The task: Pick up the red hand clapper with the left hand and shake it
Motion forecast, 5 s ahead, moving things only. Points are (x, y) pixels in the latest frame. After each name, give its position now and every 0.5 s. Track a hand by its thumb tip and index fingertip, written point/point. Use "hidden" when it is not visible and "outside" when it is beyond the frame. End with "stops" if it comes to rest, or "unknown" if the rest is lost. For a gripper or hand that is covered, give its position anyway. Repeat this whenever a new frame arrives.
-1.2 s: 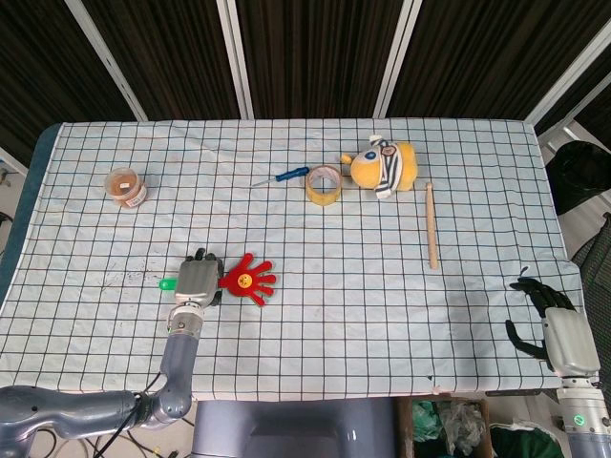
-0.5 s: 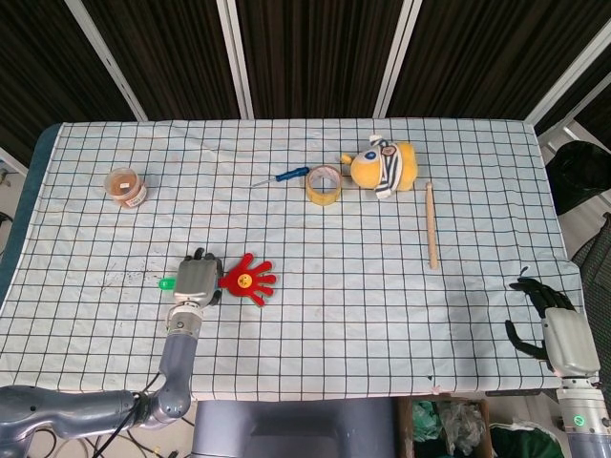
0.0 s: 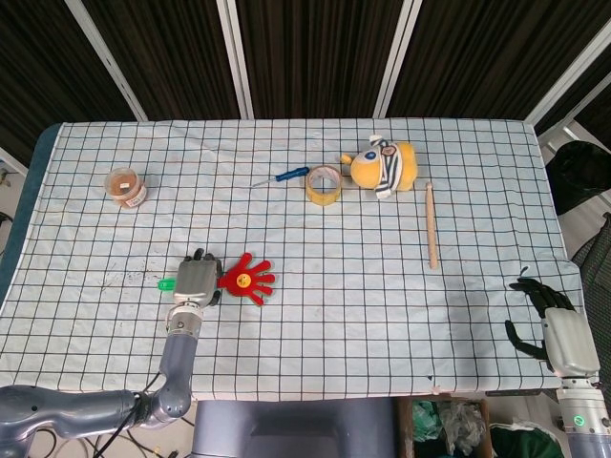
red hand clapper with green handle: (224, 281) (225, 281) (230, 277) (241, 269) (252, 260) (274, 266) (270, 273) (232, 261) (229, 263) (244, 249) (208, 253)
left robot hand: (219, 270)/(210, 256) (219, 270)/(212, 259) (226, 273)/(223, 265) (238, 276)/(237, 265) (249, 268)/(248, 257) (268, 275)/(268, 262) (262, 282)/(262, 267) (229, 270)/(228, 257) (225, 273)/(224, 259) (237, 261)/(235, 245) (206, 262)/(204, 249)

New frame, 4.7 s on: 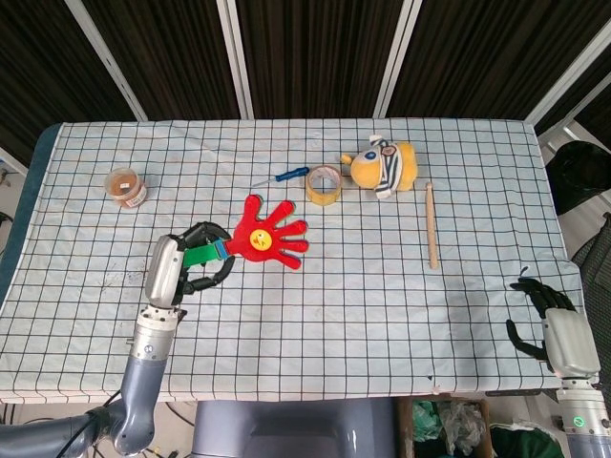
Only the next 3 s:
red hand clapper with green handle: (239, 244) (188, 259) (238, 245) (259, 256) (261, 271) (249, 273) (242, 277)
left robot hand: (232, 256)/(230, 241) (189, 266)/(187, 255) (232, 255)/(230, 240) (253, 264)/(254, 251) (257, 276)/(260, 265) (244, 279)/(248, 266) (228, 290)/(235, 243)

